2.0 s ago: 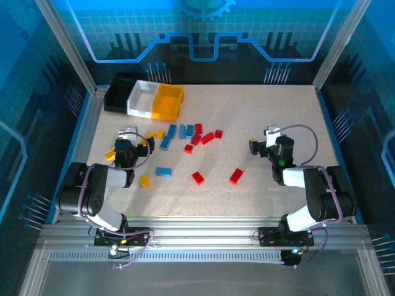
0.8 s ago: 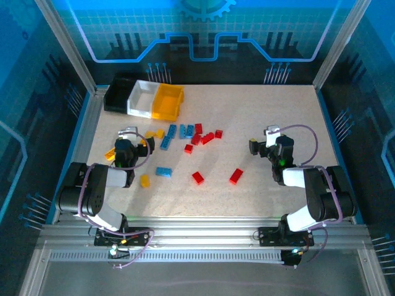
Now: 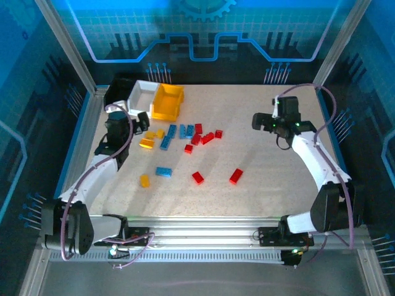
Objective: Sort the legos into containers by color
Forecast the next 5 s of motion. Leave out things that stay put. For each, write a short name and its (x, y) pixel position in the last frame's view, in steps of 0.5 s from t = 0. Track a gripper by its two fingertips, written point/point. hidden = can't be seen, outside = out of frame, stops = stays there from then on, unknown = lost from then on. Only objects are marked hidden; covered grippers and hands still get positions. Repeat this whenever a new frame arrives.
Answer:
long red lego brick: (236, 176) (236, 176) (236, 176) (236, 176) (236, 176) (236, 176) (236, 176) (227, 162) (204, 130) (204, 125) (221, 133)
robot's left gripper: (119, 120)/(141, 114) (139, 139)/(160, 134) (150, 148)/(170, 143) (148, 149)/(168, 144) (147, 154)/(167, 149) (147, 155)/(167, 149) (148, 156)/(168, 150) (158, 151)/(177, 145) (158, 149)/(177, 143) (162, 113)/(180, 107) (172, 107)/(190, 104)
robot's right gripper: (257, 121)/(279, 124) (239, 163)/(261, 169) (235, 171)/(251, 180) (232, 172)/(246, 180) (231, 173)/(242, 179) (232, 174)/(242, 179) (234, 175)/(241, 178) (226, 162)/(232, 165) (200, 127)/(205, 130) (197, 118)/(202, 120) (217, 131)/(222, 134)

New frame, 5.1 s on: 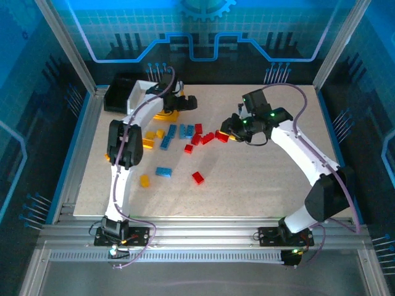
black container: (120, 95) (144, 103) (178, 109) stops
white container: (143, 99) (169, 105) (204, 112) stops
yellow container: (167, 103) (194, 107) (230, 115) stops
long red lego brick: (225, 135) (236, 142) (255, 147) (245, 138) (236, 129) (226, 120) (226, 119) stops
small red lego brick: (218, 134) (218, 134) (225, 137) (226, 137) (226, 137) (226, 138) hidden hidden (226, 138) (227, 138) (229, 135)
blue lego brick: (189, 131) (189, 131) hidden hidden hidden (197, 134) stops
red lego brick: (198, 129) (199, 129) (214, 136) stops
robot's left gripper: (176, 109)/(193, 106) (204, 112)/(222, 112) (238, 125)/(255, 124) (222, 103)/(239, 100) (166, 124)/(185, 118) (154, 152)/(174, 147) (156, 153)/(176, 148) (158, 153)/(177, 148) (157, 154)/(177, 149) stops
robot's right gripper: (222, 132)/(227, 135) (232, 139)/(237, 142) (252, 143)/(257, 147) (250, 137)/(255, 141) (224, 107)/(229, 110) (222, 116)/(231, 120) (225, 129)/(238, 131) (221, 145)/(235, 146) (222, 138)/(234, 138) stops

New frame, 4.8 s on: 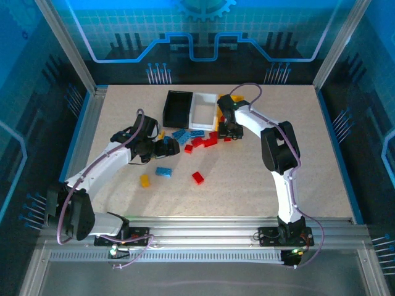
small red lego brick: (227, 138) (231, 131) (234, 124) (232, 120) (230, 119) (226, 121) hidden hidden (226, 121) stops
robot's left gripper: (156, 156)/(176, 151) (156, 157)/(176, 152) (159, 155)/(178, 150) (158, 157)/(178, 151) (149, 164)/(169, 158) (147, 165)/(167, 158) (147, 167)/(167, 160) (145, 168)/(165, 160) stops
robot's right gripper: (223, 138)/(233, 138) (225, 138)/(232, 138) (231, 136)/(237, 137) (227, 108)/(233, 109) (225, 119)/(232, 121) (223, 118)/(233, 120) (207, 138)/(219, 137) (194, 178)/(206, 170) (194, 182)/(205, 174) (195, 179)/(202, 173) (200, 177)/(206, 173)

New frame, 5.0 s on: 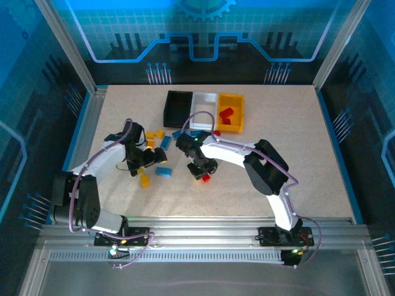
red lego brick: (204, 176) (217, 152) (231, 117) (227, 105) (225, 107) hidden hidden (225, 108) stops
robot's left gripper: (145, 171)/(163, 162) (146, 169)/(164, 160) (146, 168)/(164, 160) (142, 166)/(160, 157) (140, 164)/(158, 154) (134, 156)/(151, 144) (117, 157)/(136, 143) (100, 163)/(119, 151) (100, 158)/(118, 146) (104, 164)/(122, 150) (106, 160)/(121, 148)
robot's right gripper: (200, 176)/(206, 173) (212, 150)/(219, 150) (230, 110)/(235, 114) (223, 100)/(227, 104) (223, 99)/(230, 107) (215, 99)/(226, 105) (214, 134)/(227, 136) (221, 152)/(239, 153) (220, 161)/(238, 161) (213, 159)/(230, 160) (211, 159)/(229, 160)

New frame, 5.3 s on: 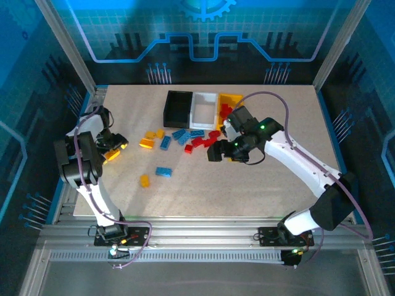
long yellow lego brick: (112, 154) (112, 154) (113, 154) (119, 149) (137, 128) (166, 102) (180, 106) (180, 110) stops
robot's left gripper: (107, 161)/(122, 149) (106, 162)/(121, 150) (108, 160)/(120, 150) (111, 158)/(122, 148) (131, 140)/(143, 132) (169, 105)/(179, 97) (177, 109)/(187, 100) (172, 114)/(184, 104) (143, 162)/(160, 155) (137, 185)/(152, 179) (140, 186)/(153, 181)
robot's right gripper: (211, 159)/(228, 160) (210, 160)/(228, 161) (211, 160)/(228, 162) (211, 160)/(227, 161) (217, 161)/(233, 163) (229, 156)/(246, 160) (234, 160)/(251, 165) (232, 160)/(248, 165) (218, 159)/(234, 162) (213, 162)/(229, 164) (214, 163)/(230, 164)

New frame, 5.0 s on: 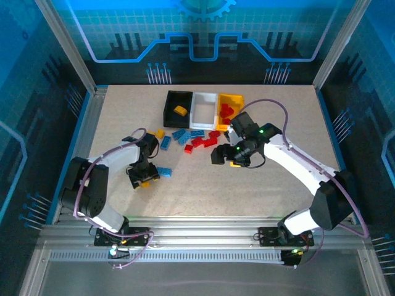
yellow lego brick: (144, 181) (145, 179) (153, 148) (171, 117) (178, 111) (174, 114) stops
blue lego brick: (164, 172) (164, 172) (164, 172) (164, 172) (164, 172) (164, 172) (164, 172) hidden hidden hidden (176, 154)
robot's left gripper: (140, 186)/(153, 181) (142, 186)/(150, 183) (148, 156)/(156, 153) (175, 111)/(181, 108) (178, 110)/(186, 106) (170, 118)/(179, 114) (143, 154)/(153, 148) (129, 162)/(139, 154) (129, 164)/(139, 156) (129, 164)/(139, 156) (135, 162)/(145, 155)
robot's right gripper: (214, 163)/(230, 164) (215, 164)/(232, 165) (217, 163)/(233, 165) (220, 162)/(236, 165) (223, 165)/(240, 167) (211, 170)/(228, 168) (169, 195)/(174, 176) (160, 180)/(165, 162) (162, 177)/(166, 165) (166, 174)/(168, 169) (187, 127)/(191, 124)

